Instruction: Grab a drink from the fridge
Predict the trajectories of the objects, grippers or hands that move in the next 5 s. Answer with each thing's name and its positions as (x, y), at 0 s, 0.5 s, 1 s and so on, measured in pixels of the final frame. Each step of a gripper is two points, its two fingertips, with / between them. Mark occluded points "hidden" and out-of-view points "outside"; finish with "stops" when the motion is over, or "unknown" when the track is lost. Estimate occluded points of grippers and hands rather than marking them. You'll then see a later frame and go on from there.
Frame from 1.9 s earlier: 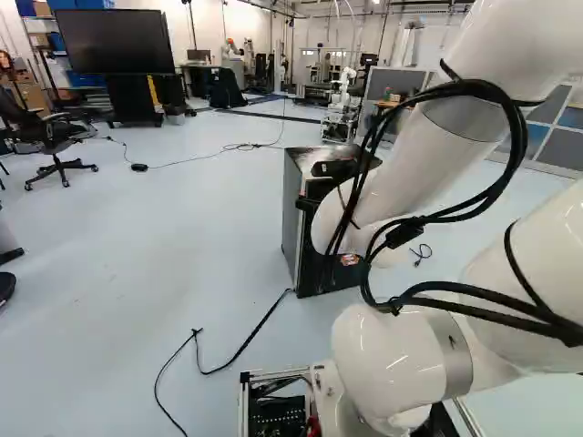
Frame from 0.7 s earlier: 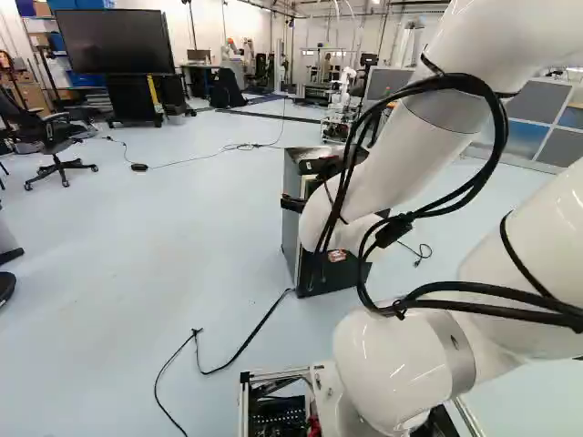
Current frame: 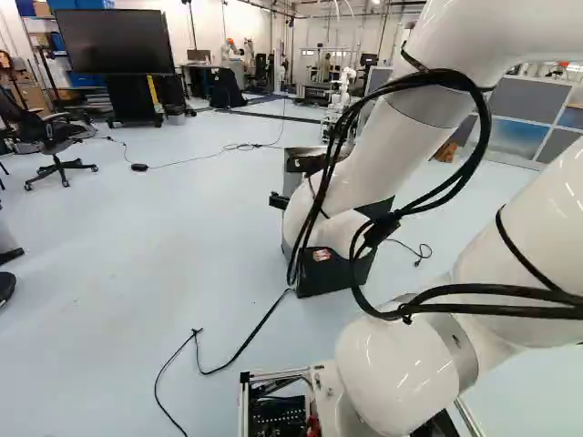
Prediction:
black two-finger gripper: (271, 198)/(312, 197) (265, 195)/(305, 197) (272, 194)/(309, 201) (283, 195)/(316, 208) (295, 198)/(319, 215) (298, 201)/(315, 219) (301, 202)/(315, 221) (300, 203)/(312, 223) (296, 203)/(306, 223) (298, 201)/(308, 221) (307, 199)/(316, 218)

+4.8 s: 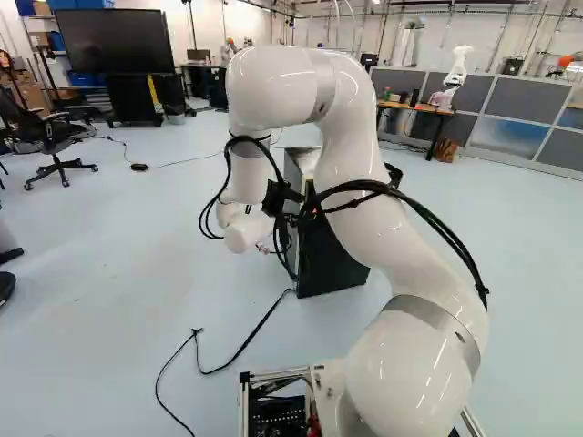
black mini fridge door: (343, 234) (343, 234) (343, 234) (343, 234) (344, 235) (348, 241) (354, 249) (360, 255) (363, 257) stops
black two-finger gripper: (303, 200)/(312, 219) (312, 198)/(322, 217) (318, 194)/(327, 213) (323, 191)/(331, 209) (328, 192)/(336, 210) (335, 200)/(344, 218) (345, 214)/(354, 234) (353, 224)/(361, 245) (355, 227)/(363, 248) (357, 228)/(365, 250) (360, 230)/(368, 252)

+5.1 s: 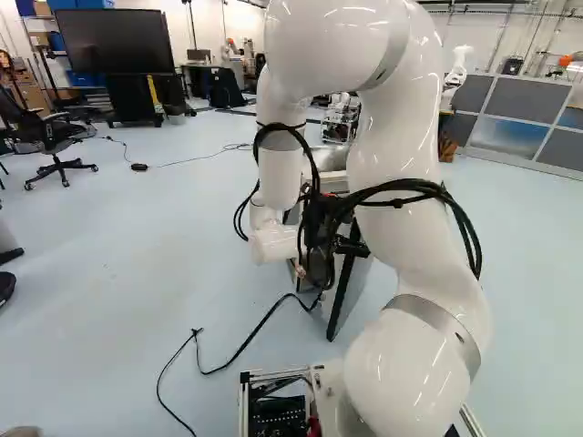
black mini fridge door: (363, 258) (364, 258) (370, 261) (380, 263) (391, 263) (402, 264) (412, 262) (421, 259) (427, 256) stops
black strap with cord: (224, 359) (225, 359) (227, 359) (230, 359) (232, 359) (233, 359) (235, 358) (237, 356) (239, 349) (240, 344) (240, 344)
black two-finger gripper: (361, 230)/(369, 252) (371, 229)/(379, 250) (382, 229)/(389, 251) (395, 227)/(401, 250) (409, 225)/(414, 247) (423, 223)/(427, 245) (437, 219)/(440, 240) (451, 215)/(455, 235) (460, 212)/(465, 231) (464, 210)/(470, 229) (461, 210)/(471, 228)

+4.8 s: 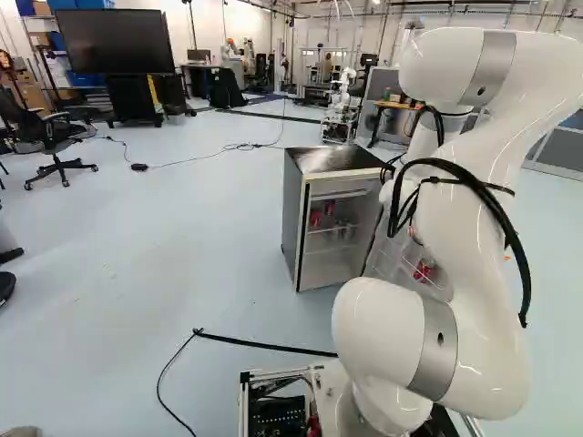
black two-finger gripper: (464, 210)/(471, 229) (458, 208)/(470, 227) (446, 205)/(466, 221) (426, 203)/(456, 216) (401, 206)/(437, 215) (381, 209)/(419, 216) (364, 214)/(402, 219) (348, 218)/(386, 222) (338, 223)/(375, 226) (337, 229)/(373, 231) (336, 232)/(370, 233)

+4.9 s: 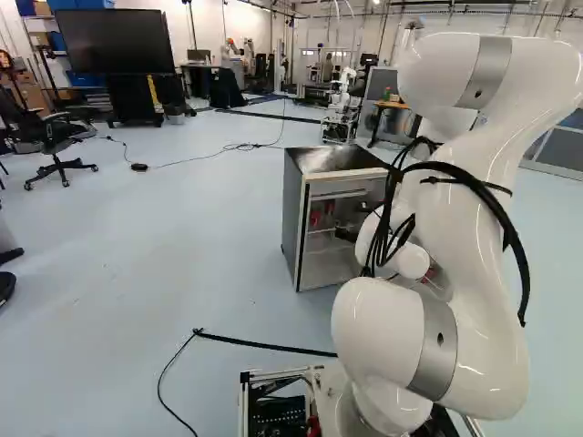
black two-finger gripper: (336, 231)/(371, 233) (333, 234)/(367, 235) (331, 235)/(363, 236) (328, 235)/(360, 236) (326, 236)/(357, 237) (324, 238)/(354, 238) (323, 237)/(353, 237) (322, 232)/(351, 232) (322, 228)/(349, 228) (322, 226)/(348, 225) (322, 224)/(348, 223)

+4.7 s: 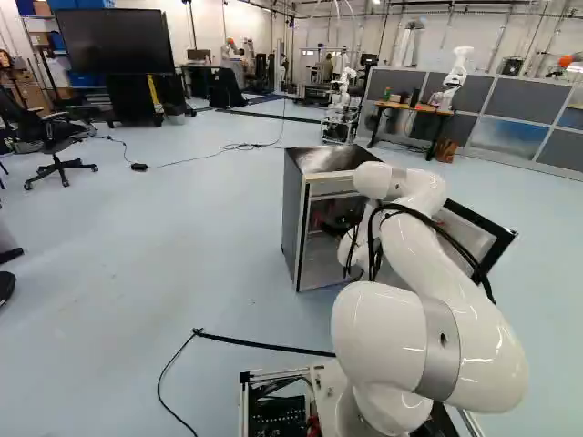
black two-finger gripper: (322, 225)/(348, 224) (322, 223)/(348, 222) (323, 222)/(348, 221) (323, 220)/(348, 219) (322, 219)/(346, 218) (321, 217)/(344, 216) (320, 216)/(343, 215) stops

